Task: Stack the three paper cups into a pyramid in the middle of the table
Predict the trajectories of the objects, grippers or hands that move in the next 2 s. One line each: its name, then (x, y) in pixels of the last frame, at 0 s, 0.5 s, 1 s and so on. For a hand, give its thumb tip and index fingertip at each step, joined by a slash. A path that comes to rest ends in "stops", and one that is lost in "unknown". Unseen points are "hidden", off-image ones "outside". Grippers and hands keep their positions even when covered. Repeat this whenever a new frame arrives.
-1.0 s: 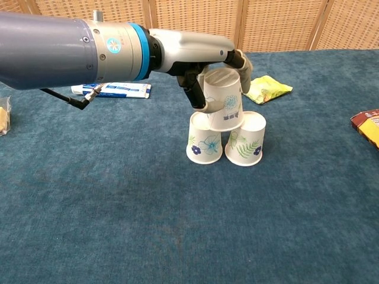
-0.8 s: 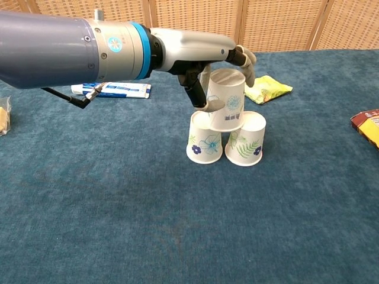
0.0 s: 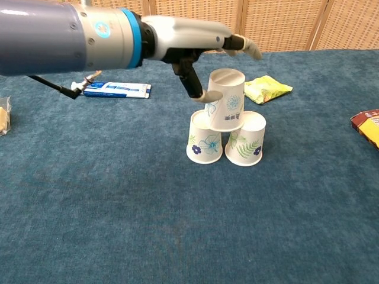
five-fingered robot hand: (221, 95)/(260, 58) (159, 59)/(198, 12) (34, 48)/(68, 0) outside outside

